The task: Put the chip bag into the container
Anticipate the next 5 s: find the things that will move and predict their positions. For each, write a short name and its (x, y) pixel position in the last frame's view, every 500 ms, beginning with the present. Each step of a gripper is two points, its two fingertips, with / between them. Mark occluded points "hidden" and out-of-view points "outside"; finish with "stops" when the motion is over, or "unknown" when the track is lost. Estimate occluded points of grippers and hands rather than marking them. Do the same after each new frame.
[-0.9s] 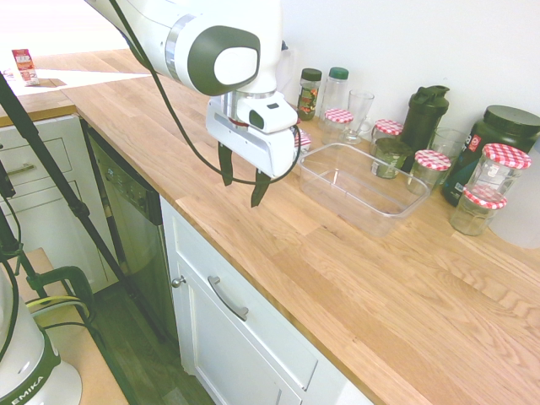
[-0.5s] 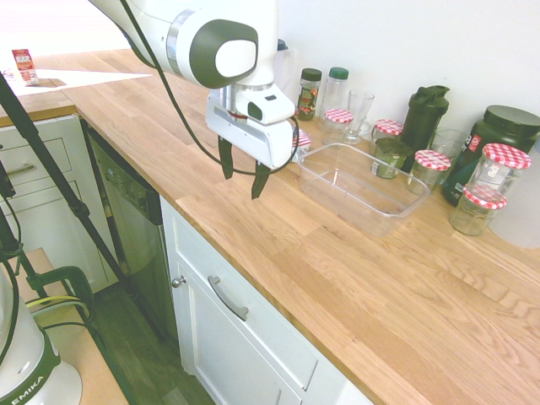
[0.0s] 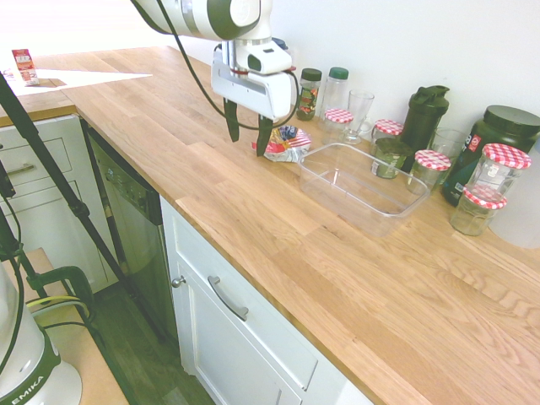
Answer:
chip bag: (283, 145) (283, 145) (283, 145) (283, 145) (283, 146) (283, 147) (285, 149) (287, 151) (282, 144) (276, 131) (297, 116)
gripper: (262, 150)/(238, 137) (283, 118)/(262, 109) (300, 116)/(280, 108) (308, 124)/(289, 117) (310, 140)/(290, 133) (308, 143)/(289, 135) (303, 142)/(293, 138) (301, 141)/(298, 140) (296, 135)/(296, 135) (285, 114)/(285, 114) (309, 98)/(309, 98)

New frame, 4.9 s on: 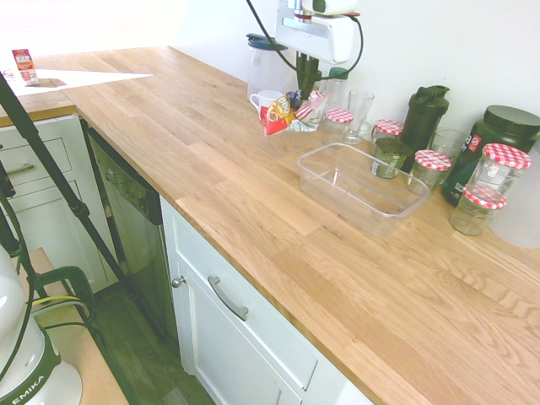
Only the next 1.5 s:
chip bag: (293, 112) (326, 139) (328, 154) (328, 168)
gripper: (303, 96)/(303, 96) (341, 123)/(341, 123) (352, 148)/(352, 148) (348, 164)/(348, 164)

